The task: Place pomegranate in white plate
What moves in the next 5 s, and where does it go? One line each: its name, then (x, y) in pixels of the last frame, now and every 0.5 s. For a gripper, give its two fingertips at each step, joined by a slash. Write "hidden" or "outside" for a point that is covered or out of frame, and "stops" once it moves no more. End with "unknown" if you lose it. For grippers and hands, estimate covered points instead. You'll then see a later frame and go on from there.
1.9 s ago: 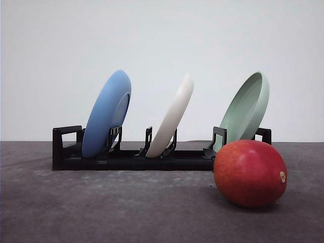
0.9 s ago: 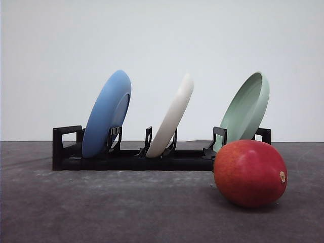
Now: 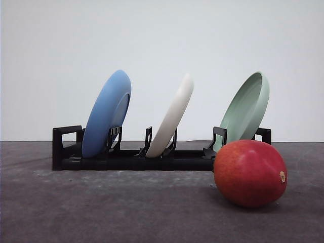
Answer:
white plate: (171, 117) (171, 117) (171, 117) (171, 117) (171, 117) (171, 117) (171, 117) (170, 116) (169, 110) (166, 94) (160, 72)
left gripper: outside (13, 36)/(0, 46) (69, 14)/(51, 26) (140, 37)/(118, 43) (182, 71)/(155, 72) (194, 97)/(167, 97) (198, 110)/(170, 107) (192, 113)/(167, 108) (184, 101)/(165, 97) (181, 77)/(160, 73) (175, 45)/(151, 40)
right gripper: outside outside (323, 17)/(323, 28) (323, 16)/(323, 27) (322, 12)/(323, 24) stops

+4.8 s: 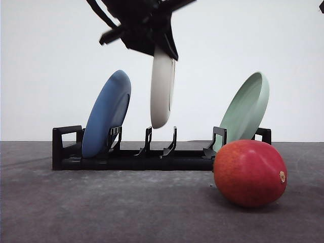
white plate: (163, 80) (157, 59) (130, 77) (112, 116) (133, 160) (132, 169) (132, 179) (131, 188) stops
left gripper: (177, 59)/(155, 55) (173, 25)/(144, 18) (151, 46)/(111, 34) (121, 120)/(89, 107) (114, 186)/(101, 165) (106, 147)/(88, 135) (97, 107)/(76, 106) (89, 68)/(63, 77) (47, 71)/(22, 80) (26, 72)/(0, 80) (26, 70)/(0, 79)
right gripper: (321, 10)/(323, 23) (321, 10)/(323, 23) (321, 10)/(323, 23) (321, 10)/(323, 23) (321, 10)/(323, 23) (321, 10)/(323, 23) (321, 10)/(323, 23) (321, 10)/(323, 23) (319, 13)/(323, 27) (294, 39)/(311, 53) (243, 91)/(283, 104)

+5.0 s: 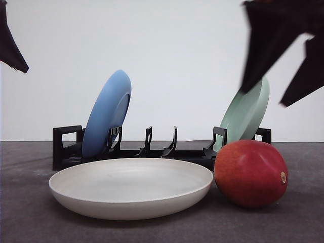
red pomegranate: (251, 174) (251, 174) (255, 174) (263, 161) (222, 108) (165, 146) (139, 159) (133, 164) stops
left gripper: (26, 70)/(0, 79) (26, 70)/(0, 79) (26, 70)/(0, 79) (26, 70)/(0, 79) (26, 70)/(0, 79) (26, 70)/(0, 79) (26, 70)/(0, 79) (26, 70)/(0, 79) (26, 70)/(0, 79) (25, 72)/(0, 80) (21, 78)/(0, 87)
right gripper: (243, 91)/(283, 104) (216, 144)/(266, 147) (224, 177)/(277, 167) (237, 163)/(286, 153) (198, 107)/(248, 103) (141, 148)/(192, 140) (114, 162)/(166, 154) (105, 163)/(160, 158) (117, 96)/(164, 107) (197, 92)/(240, 106) (255, 101)/(301, 114)

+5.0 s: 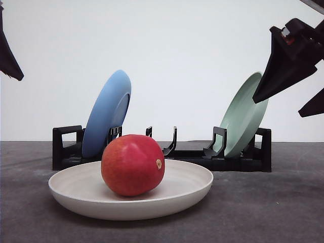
left gripper: (21, 78)/(0, 87) (7, 85)/(0, 90) (6, 82)/(0, 88) outside outside outside outside outside outside outside outside
right gripper: (255, 101)/(301, 114) (277, 107)/(285, 109) (275, 104)/(281, 106) (275, 104)/(281, 106) (275, 104)/(281, 106) (280, 103)/(286, 105) (284, 102)/(290, 104) outside outside outside outside

